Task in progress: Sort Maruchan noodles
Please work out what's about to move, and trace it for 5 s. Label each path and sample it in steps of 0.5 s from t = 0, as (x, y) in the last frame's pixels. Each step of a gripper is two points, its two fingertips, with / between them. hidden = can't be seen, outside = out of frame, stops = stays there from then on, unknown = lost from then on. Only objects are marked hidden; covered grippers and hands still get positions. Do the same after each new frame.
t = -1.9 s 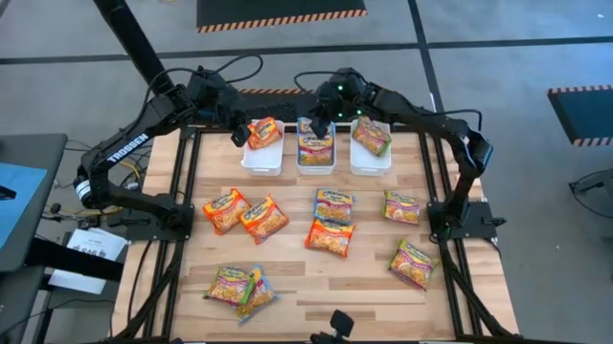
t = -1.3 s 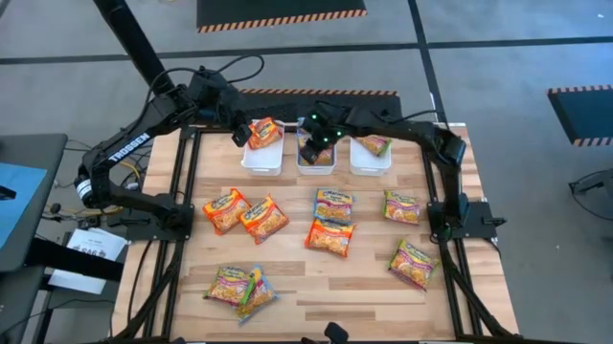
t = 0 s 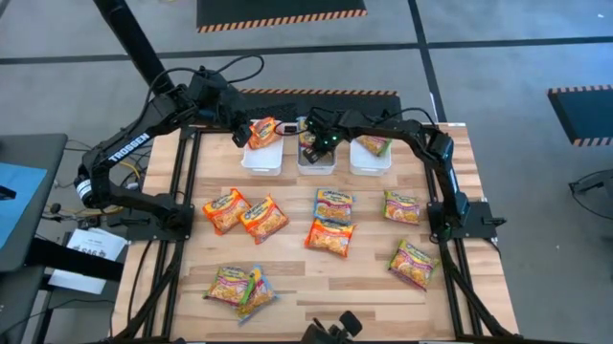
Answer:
orange noodle packet: (264, 220) (264, 220) (264, 220) (264, 220) (264, 220) (264, 220) (264, 220) (264, 222) (270, 230) (273, 229) (274, 205)
robot's left gripper: (247, 115)/(252, 122) (246, 117)/(251, 123) (238, 133)/(242, 139) (244, 152)/(248, 157) (246, 169)/(250, 173) (252, 191)/(257, 194) (257, 197)/(262, 200) (260, 207)/(265, 210) (264, 219)/(266, 221) (274, 217)/(274, 217) (275, 198)/(275, 198)
robot's right gripper: (317, 150)/(321, 148) (314, 147)/(318, 145) (313, 132)/(317, 129) (324, 120)/(328, 116) (339, 106)/(342, 102) (347, 106)/(351, 101) (343, 118)/(346, 113) (341, 122)/(344, 117) (341, 121)/(343, 116) (339, 120)/(342, 115) (337, 118)/(340, 113)

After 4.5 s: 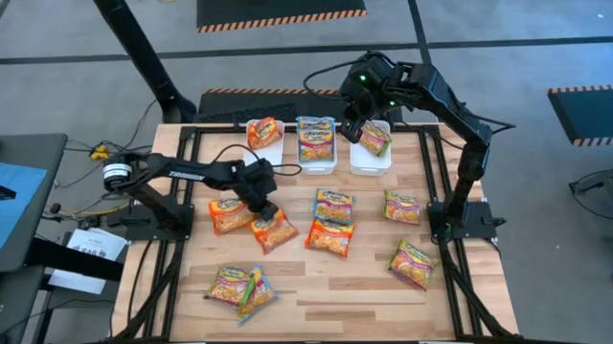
orange noodle packet: (273, 229) (274, 205) (271, 172) (266, 138) (264, 129) (263, 137) (262, 142) stops
robot's left gripper: (274, 217)/(274, 217) (275, 198)/(275, 198) (267, 168)/(267, 168) (256, 127)/(256, 127) (255, 118)/(255, 118) (258, 129)/(258, 129) (263, 134)/(263, 135) (263, 134)/(264, 136) (266, 122)/(269, 126) (270, 115)/(272, 119) (273, 131)/(274, 134)
robot's right gripper: (339, 120)/(342, 115) (337, 118)/(340, 113) (338, 111)/(342, 106) (339, 111)/(342, 106) (339, 110)/(342, 106) (336, 110)/(340, 106) (336, 111)/(340, 106) (336, 111)/(340, 107) (336, 111)/(340, 107) (345, 120)/(349, 115) (347, 138)/(352, 131)

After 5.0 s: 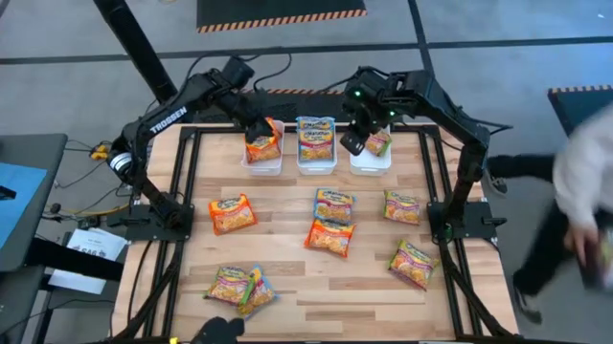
green and pink noodle packet: (413, 264) (413, 264) (413, 264) (413, 264) (413, 264) (413, 264) (413, 264) (415, 265) (418, 266) (411, 258) (392, 238)
robot's left gripper: (273, 131)/(274, 134) (272, 138)/(272, 141) (263, 137)/(263, 141) (247, 155)/(247, 159) stops
robot's right gripper: (347, 138)/(352, 131) (341, 164)/(348, 151) (348, 207)/(352, 195) (359, 231)/(364, 217) (391, 247)/(399, 233) (410, 260)/(420, 248) (413, 272)/(423, 261) (413, 273)/(423, 263) (415, 269)/(417, 266) (409, 266)/(409, 266) (394, 258)/(394, 258)

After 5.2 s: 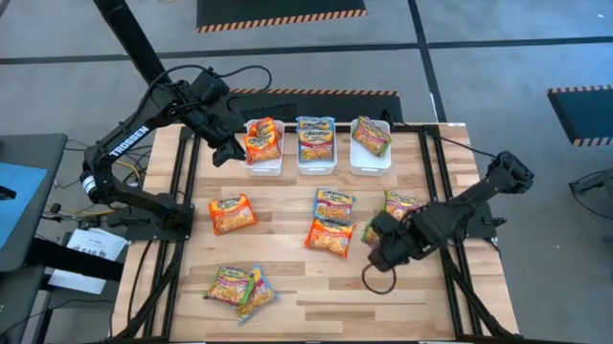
green and pink noodle packet: (385, 230) (373, 176) (370, 134) (367, 126) (367, 138) (370, 140) (374, 140) stops
robot's left gripper: (245, 153)/(246, 157) (245, 152)/(245, 157) (248, 142)/(249, 147) (250, 126)/(251, 132) stops
robot's right gripper: (385, 241)/(385, 241) (368, 185)/(369, 185) (369, 139)/(369, 138) (370, 129)/(370, 129) (375, 142)/(375, 141) (377, 138)/(378, 136) (375, 144)/(378, 137) (372, 139)/(377, 130) (371, 143)/(377, 135) (368, 149)/(374, 143) (369, 148)/(374, 144)

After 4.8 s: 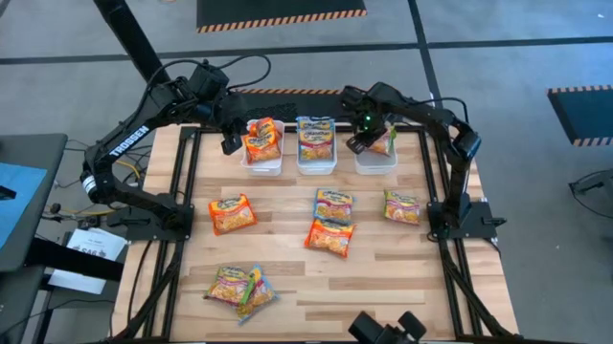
robot's left gripper: (246, 125)/(248, 131) (244, 122)/(246, 128) (241, 119)/(243, 124) (236, 128)/(238, 133) (231, 150)/(233, 154) (223, 169)/(225, 174) (219, 183)/(221, 187) (222, 190)/(224, 194) (230, 185)/(233, 188) (237, 180)/(239, 183) (240, 177)/(242, 181)
robot's right gripper: (368, 147)/(374, 142) (370, 147)/(375, 142) (370, 143)/(376, 138) (357, 155)/(363, 149) (348, 179)/(356, 170) (356, 214)/(361, 203) (372, 246)/(377, 234) (365, 263)/(373, 253) (345, 264)/(355, 260) (345, 245)/(355, 247) (343, 237)/(353, 240)

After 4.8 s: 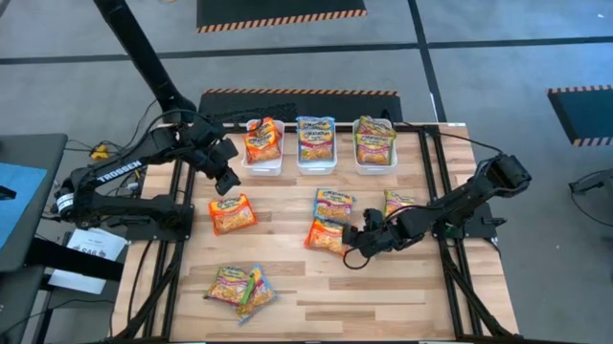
orange noodle packet: (329, 237) (329, 237) (329, 237) (325, 237) (321, 238) (312, 241) (297, 230) (286, 218) (290, 211) (293, 203) (296, 196)
robot's left gripper: (239, 178)/(241, 182) (241, 176)/(243, 180) (241, 176)/(243, 180) (241, 176)/(243, 180) (241, 176)/(243, 180) (242, 179)/(244, 185) (247, 181)/(249, 188) (257, 184)/(256, 192) (263, 177)/(262, 186) (280, 175)/(278, 181) (291, 173)/(291, 178)
robot's right gripper: (344, 240)/(354, 243) (342, 234)/(353, 237) (342, 238)/(352, 243) (332, 246)/(342, 251) (329, 249)/(332, 250) (318, 252)/(319, 252) (298, 236)/(299, 236) (289, 225)/(289, 225) (299, 218)/(299, 217) (301, 201)/(301, 200) (308, 196)/(308, 196)

